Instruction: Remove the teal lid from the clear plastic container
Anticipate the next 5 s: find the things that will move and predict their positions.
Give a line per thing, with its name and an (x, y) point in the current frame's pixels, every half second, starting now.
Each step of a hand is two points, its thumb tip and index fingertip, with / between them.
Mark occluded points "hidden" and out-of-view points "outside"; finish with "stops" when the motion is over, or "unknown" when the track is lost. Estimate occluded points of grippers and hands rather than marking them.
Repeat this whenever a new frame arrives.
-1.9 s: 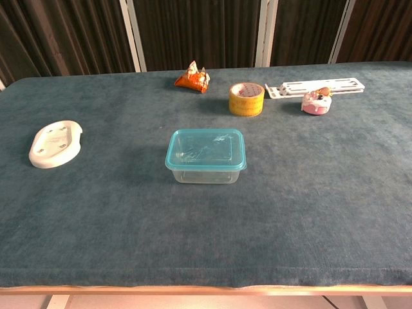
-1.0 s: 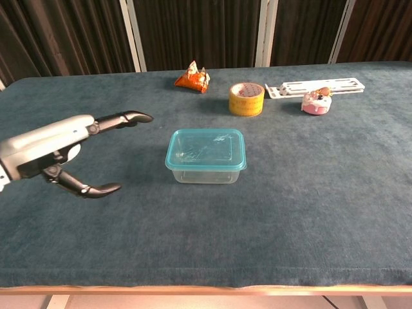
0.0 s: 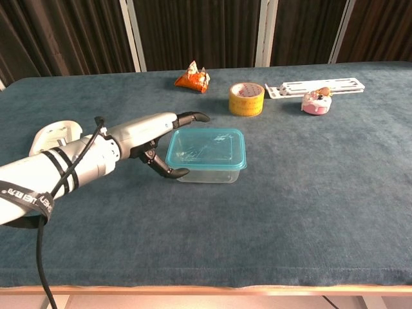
teal plastic lid: (207, 149) (207, 147) (215, 153) (228, 162) (243, 175) (246, 177) (243, 180) (243, 180) (243, 177) stops
clear plastic container: (207, 157) (207, 156) (215, 161) (228, 170) (242, 183) (245, 186) (242, 189) (243, 188) (243, 186) stops
left robot hand: (189, 171)/(209, 120) (187, 173)/(206, 125) (193, 181)/(214, 130) (204, 191)/(226, 138) (216, 205)/(241, 147) (219, 207)/(243, 150) (215, 211)/(241, 153) (215, 212)/(242, 154) (215, 216)/(243, 157) (212, 223)/(247, 163) (211, 225)/(246, 167)
right robot hand: outside outside outside outside (350, 189)/(319, 145) (287, 221)/(268, 193) (279, 213)/(267, 195) (283, 210)/(270, 192) (283, 204)/(271, 185) (284, 196)/(272, 179) (285, 196)/(273, 179)

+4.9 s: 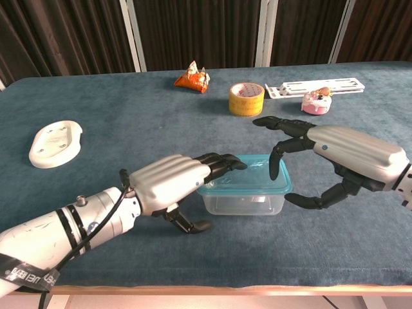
left robot hand: (211, 225)/(247, 167) (210, 225)/(245, 167) (209, 225)/(244, 167) (208, 228)/(244, 170) (206, 232)/(245, 174) (206, 237)/(248, 178) (207, 241)/(251, 183) (208, 243)/(254, 184) (207, 243)/(255, 183) (206, 238)/(255, 179) (205, 225)/(249, 162)
right robot hand: (285, 196)/(273, 179) (285, 195)/(273, 178) (285, 195)/(272, 176) (285, 193)/(272, 175) (284, 188)/(272, 169) (282, 185)/(270, 166) (278, 186)/(266, 167) (277, 179)/(267, 162) (272, 179)/(267, 167) (272, 174)/(272, 166) (275, 170)/(276, 162)

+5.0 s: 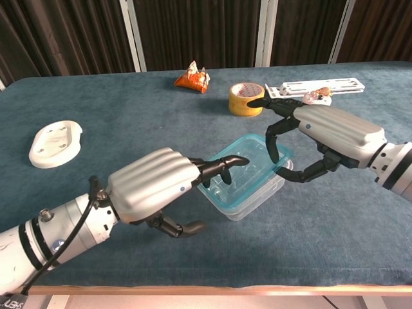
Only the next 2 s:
teal plastic lid: (244, 172) (247, 149) (291, 91) (337, 123) (313, 137)
left robot hand: (205, 225)/(249, 162) (194, 189)/(229, 122) (153, 150)/(178, 84) (125, 159)/(147, 100) (103, 165)/(126, 110)
right robot hand: (275, 170)/(276, 162) (273, 150)/(277, 144) (312, 102)/(317, 95) (351, 131)/(355, 125) (371, 176)/(330, 116)

